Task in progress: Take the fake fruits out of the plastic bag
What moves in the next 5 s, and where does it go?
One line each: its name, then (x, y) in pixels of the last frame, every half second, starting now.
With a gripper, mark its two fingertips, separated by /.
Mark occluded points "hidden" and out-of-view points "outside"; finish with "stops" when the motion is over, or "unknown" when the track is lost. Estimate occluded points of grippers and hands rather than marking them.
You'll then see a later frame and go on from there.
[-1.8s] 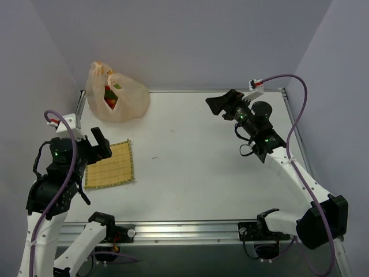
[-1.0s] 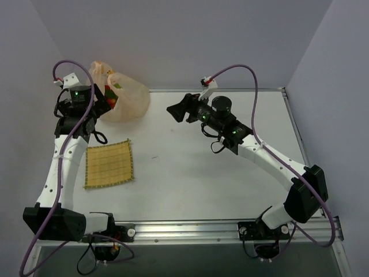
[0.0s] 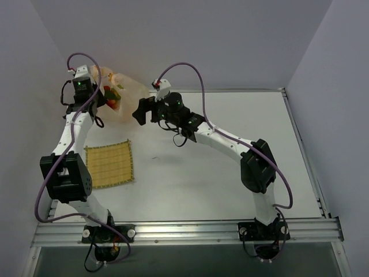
peach plastic bag: (119, 96) (121, 96) (124, 94) (126, 92) (123, 97) (127, 108) (135, 117) stops
red fruit bunch with leaves: (111, 98) (112, 100) (112, 102) (113, 104) (113, 104) hidden (127, 117) (126, 118) (126, 118) (126, 117) hidden
bumpy round green fruit: hidden (119, 95) (120, 97) (120, 99) (121, 100) hidden (141, 120) (140, 122) hidden hidden hidden
smooth light green fruit: hidden (135, 91) hidden hidden hidden hidden (152, 119) (152, 120) hidden hidden hidden
robot's left gripper: (102, 97)/(102, 97) (110, 100)/(110, 100) (112, 102)/(112, 102) (112, 105)/(112, 105) (109, 106)/(109, 106) (95, 89)/(95, 89) (113, 115)/(113, 115) (115, 120)/(115, 120) (105, 119)/(116, 110) (110, 120)/(116, 116) (124, 124)/(137, 117)
robot's right gripper: (133, 114)/(149, 108) (127, 101)/(145, 95) (144, 97)/(163, 95) (142, 84)/(158, 83) (144, 87)/(144, 87) (145, 88)/(145, 88) (165, 125)/(165, 125) (165, 126)/(168, 126) (162, 109)/(179, 107) (151, 105)/(152, 105) (139, 110)/(154, 101)

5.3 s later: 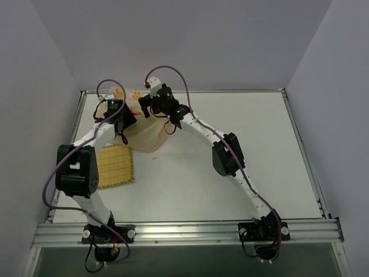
robot's left gripper: (126, 124)/(134, 119) (130, 133)/(130, 133) (127, 130)/(127, 130) (122, 139)/(131, 133) (122, 117)/(128, 113) (123, 115)/(127, 113) (117, 112)/(126, 108) (121, 111)/(128, 108) (122, 107)/(127, 105) (123, 109)/(127, 108) (119, 109)/(124, 107)
robot's right gripper: (141, 108)/(155, 99) (144, 108)/(146, 107) (146, 95)/(146, 95) (141, 99)/(150, 95) (140, 98)/(154, 93) (154, 115)/(156, 114) (148, 122)/(157, 119) (148, 122)/(159, 120) (152, 128)/(162, 125) stops

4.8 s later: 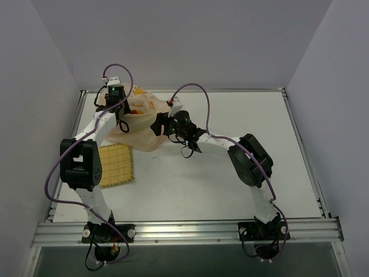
peach plastic bag: (135, 118) (135, 118) (134, 118) (137, 111) (140, 111) (137, 112) stops
red fruit bunch with leaves: (129, 118) (129, 117) (129, 117) (136, 99) (148, 98) (124, 115) (98, 140) (101, 156) (103, 158) stops
robot's left gripper: (121, 109)/(125, 108) (121, 107)/(124, 107) (123, 105)/(124, 105) (125, 89)/(125, 89) (136, 87)/(136, 87) (119, 71)/(119, 70) (82, 130)/(82, 129) (86, 148)/(86, 147) (89, 147)/(90, 147) (83, 153)/(95, 143) (118, 113)/(132, 105)
robot's right gripper: (152, 126)/(162, 124) (152, 126)/(162, 124) (151, 127)/(164, 123) (155, 129)/(163, 127) (156, 129)/(160, 127) (156, 127)/(161, 126) (158, 128)/(162, 126) (158, 130)/(163, 128) (158, 129)/(163, 127) (157, 128)/(164, 125) (161, 110)/(176, 108)

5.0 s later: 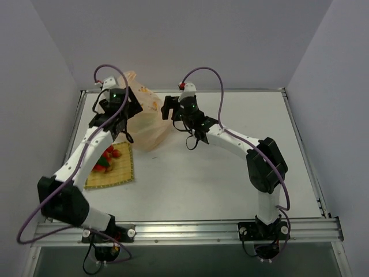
peach plastic bag: (134, 113) (134, 113) (133, 122) (133, 121) (135, 119) (136, 120) (140, 117) (139, 120) stops
smooth light green fruit: hidden hidden hidden (149, 122) hidden (152, 121) (156, 117) (155, 119) stops
robot's left gripper: (121, 112)/(135, 105) (132, 114)/(135, 113) (123, 139)/(123, 139) (135, 135)/(135, 135) (139, 131)/(139, 131) (141, 135)/(141, 135) (141, 132)/(141, 132) (133, 135)/(142, 130) (145, 124)/(145, 124) (143, 122)/(151, 119) (138, 123)/(151, 121)
robot's right gripper: (163, 109)/(178, 108) (166, 107)/(182, 111) (172, 128)/(180, 129) (153, 105)/(157, 104) (149, 124)/(158, 119) (146, 112)/(159, 107) (161, 110)/(161, 110) (158, 112)/(158, 112) (158, 115)/(158, 115) stops

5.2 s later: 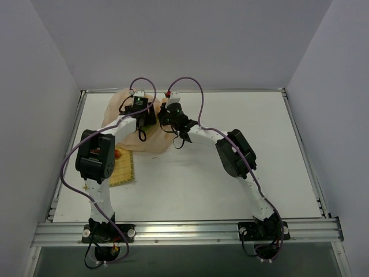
bumpy round green fruit: (146, 124) (145, 121) (142, 120) (132, 143) (122, 158) stops
robot's left gripper: (139, 123)/(152, 121) (140, 123)/(151, 121) (136, 109)/(149, 106) (122, 139)/(135, 135) (113, 161)/(127, 155) (113, 158)/(126, 152) (115, 156)/(131, 149) (133, 132)/(141, 129) (150, 127)/(155, 126) (151, 126)/(161, 125) (153, 124)/(167, 123)
robot's right gripper: (157, 115)/(157, 115) (157, 115)/(157, 115) (157, 115)/(157, 115) (157, 115)/(157, 115) (157, 115)/(157, 115) (157, 115)/(157, 115) (157, 113)/(157, 113) (158, 115)/(158, 115) (162, 120)/(163, 120) (171, 125)/(171, 125) (174, 126)/(174, 126)

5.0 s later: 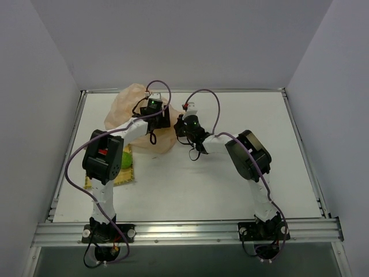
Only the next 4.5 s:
peach plastic bag: (142, 120) (144, 117) (146, 114) (139, 120) (131, 125) (129, 123) (129, 123) (128, 122) (123, 110) (125, 97)
smooth light green fruit: hidden hidden (158, 115) (146, 126) (128, 153) (119, 166) hidden hidden hidden hidden
robot's left gripper: (154, 124)/(167, 123) (158, 122)/(168, 122) (151, 117)/(162, 116) (144, 124)/(155, 122) (114, 164)/(126, 159) (112, 172)/(124, 167) (115, 179)/(126, 173) stops
robot's right gripper: (174, 126)/(174, 126) (174, 127)/(174, 127) (174, 126)/(174, 126) (172, 117)/(172, 117) (165, 113)/(165, 113) (164, 114)/(164, 114) (157, 112)/(170, 111) (146, 139)/(160, 135) (146, 130)/(146, 130) (137, 116)/(150, 117)

